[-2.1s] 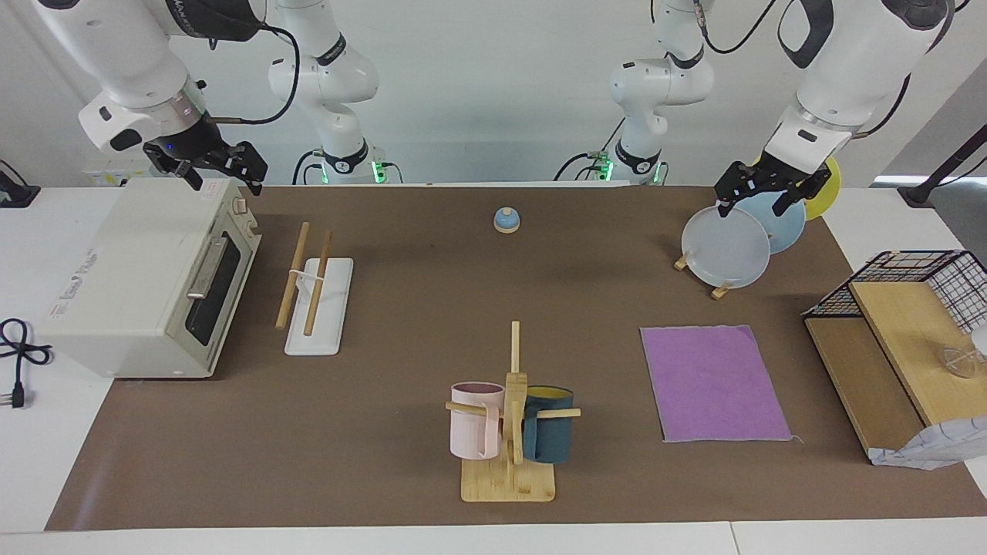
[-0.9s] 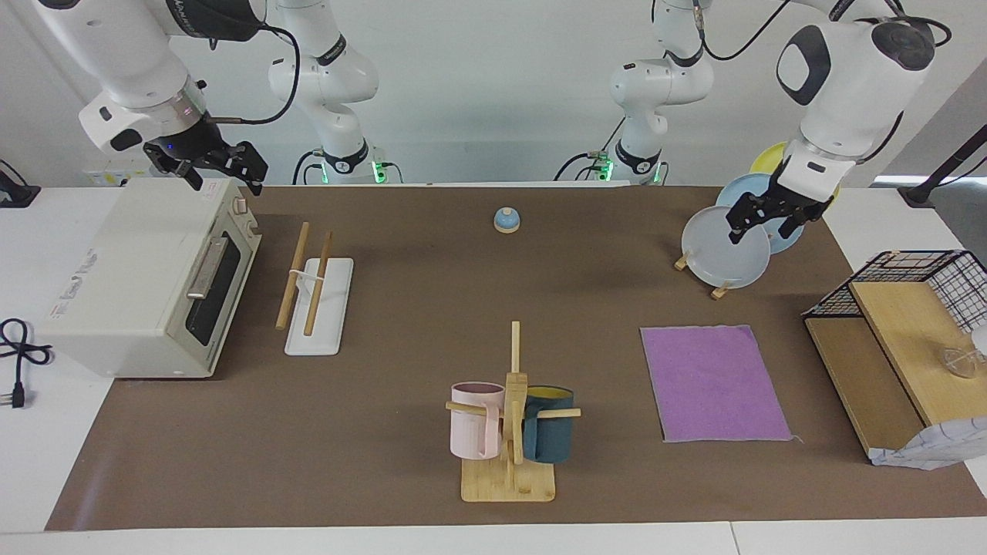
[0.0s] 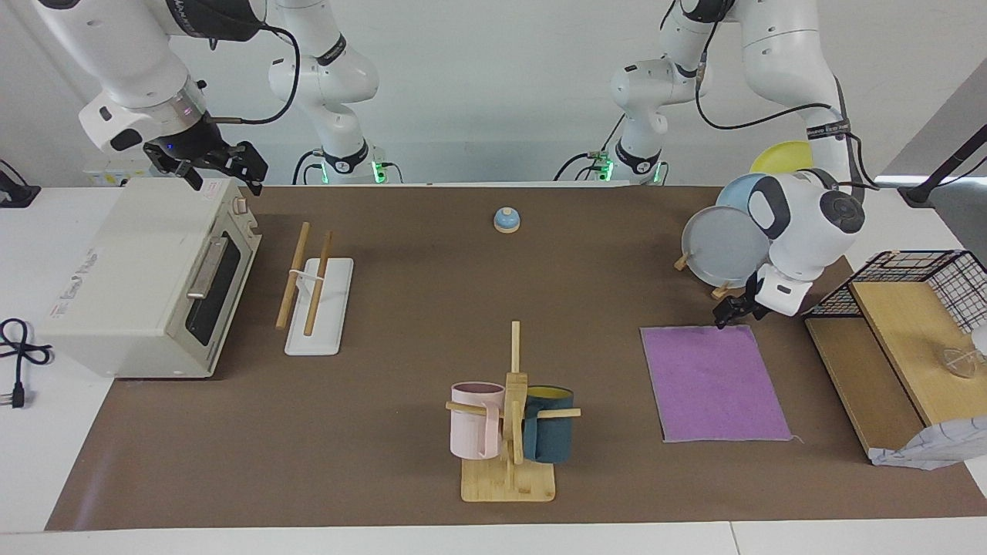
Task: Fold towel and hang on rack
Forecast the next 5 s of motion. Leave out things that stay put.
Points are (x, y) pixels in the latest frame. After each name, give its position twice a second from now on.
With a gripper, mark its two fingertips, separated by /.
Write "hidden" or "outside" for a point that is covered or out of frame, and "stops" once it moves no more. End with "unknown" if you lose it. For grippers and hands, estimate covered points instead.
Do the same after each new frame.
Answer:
purple and grey towel: (714, 382) (714, 382) (714, 382) (714, 382) (714, 383) (711, 384) (688, 379) stops
robot's left gripper: (720, 326)/(756, 318) (736, 328)/(764, 319) (736, 330)/(752, 324) (742, 328)/(743, 328) (743, 332)/(744, 332) (719, 326)/(720, 326) (662, 316)/(663, 316) (650, 312)/(681, 317) (679, 325)/(721, 328) (677, 344)/(713, 348) (675, 345)/(705, 349)

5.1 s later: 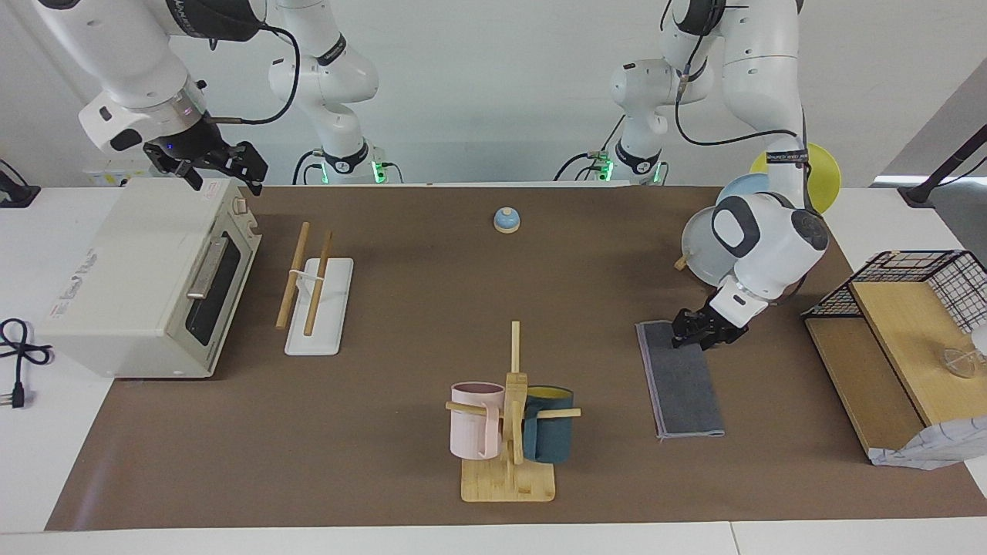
purple and grey towel: (680, 378) (680, 378) (680, 378) (686, 368) (653, 327) (560, 266) (510, 240) (473, 224) (459, 217) stops
robot's left gripper: (677, 346)/(702, 350) (681, 348)/(696, 350) (686, 347)/(688, 348) (685, 336)/(686, 336) (639, 293)/(640, 292) (564, 248)/(564, 247) (518, 219)/(518, 218) (479, 202)/(479, 200) (466, 194)/(465, 193) stops
robot's right gripper: (201, 186)/(256, 191) (201, 186)/(256, 191) (201, 186)/(256, 191) (201, 186)/(256, 191) (201, 186)/(256, 191) (201, 186)/(256, 191) (225, 207)/(281, 203) (317, 210)/(352, 213) (391, 191)/(400, 213) (426, 189)/(434, 215) (440, 207)/(445, 228)

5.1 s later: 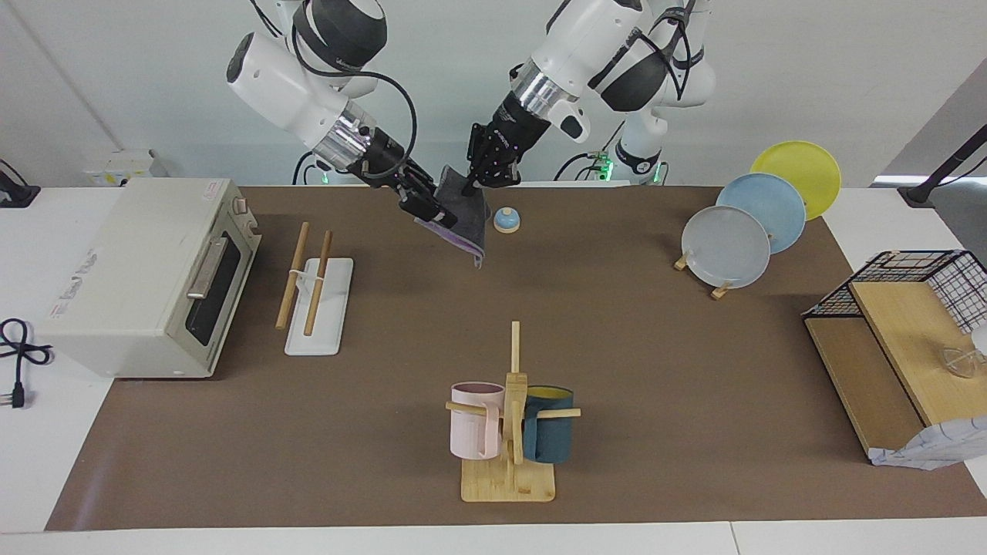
purple and grey towel: (458, 216) (458, 214) (458, 216) (445, 241) (395, 259) (355, 262) (324, 260) (298, 258) (291, 260) (290, 261) (298, 263)
robot's left gripper: (466, 194)/(465, 192) (466, 194)/(465, 192) (467, 196)/(458, 180) (494, 214)/(475, 179) (581, 256)/(566, 224) (657, 274)/(653, 245) (684, 271)/(698, 246) (710, 251)/(745, 233) (730, 218)/(781, 214) (720, 213)/(771, 212) (721, 209)/(772, 210)
robot's right gripper: (449, 209)/(453, 224) (456, 215)/(457, 216) (457, 215)/(457, 215) (433, 223)/(434, 224) (385, 233)/(385, 233) (336, 242)/(336, 242) (293, 246)/(294, 246) (259, 254)/(260, 254) (250, 255)/(251, 254) (244, 255)/(250, 254) (223, 254)/(266, 247)

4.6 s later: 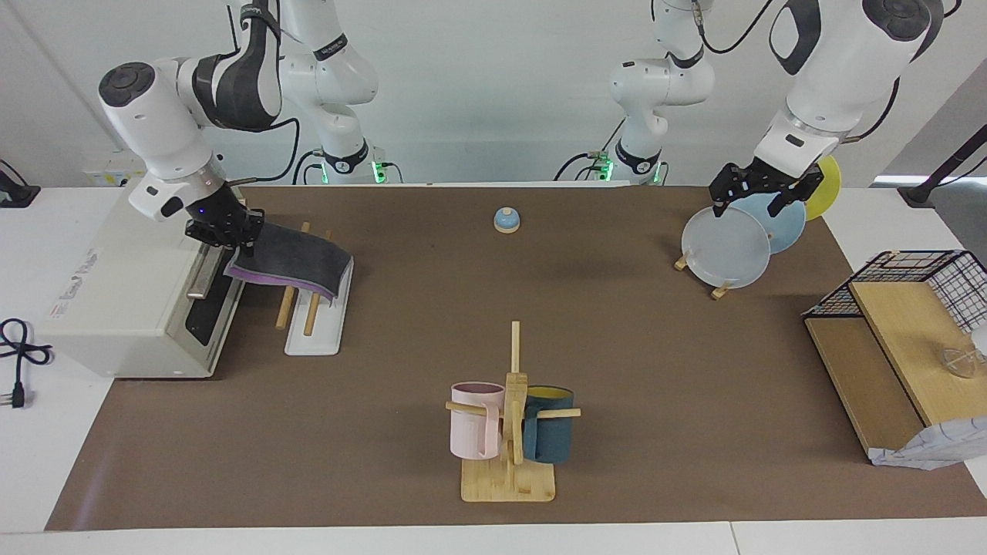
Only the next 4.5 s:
purple and grey towel: (290, 261) (301, 265) (313, 269) stops
robot's right gripper: (239, 255)/(255, 253) (219, 254)/(268, 246) (199, 207)/(254, 201) (187, 195)/(243, 193) (209, 186)/(266, 183) (196, 186)/(252, 186) (191, 187)/(246, 189) stops

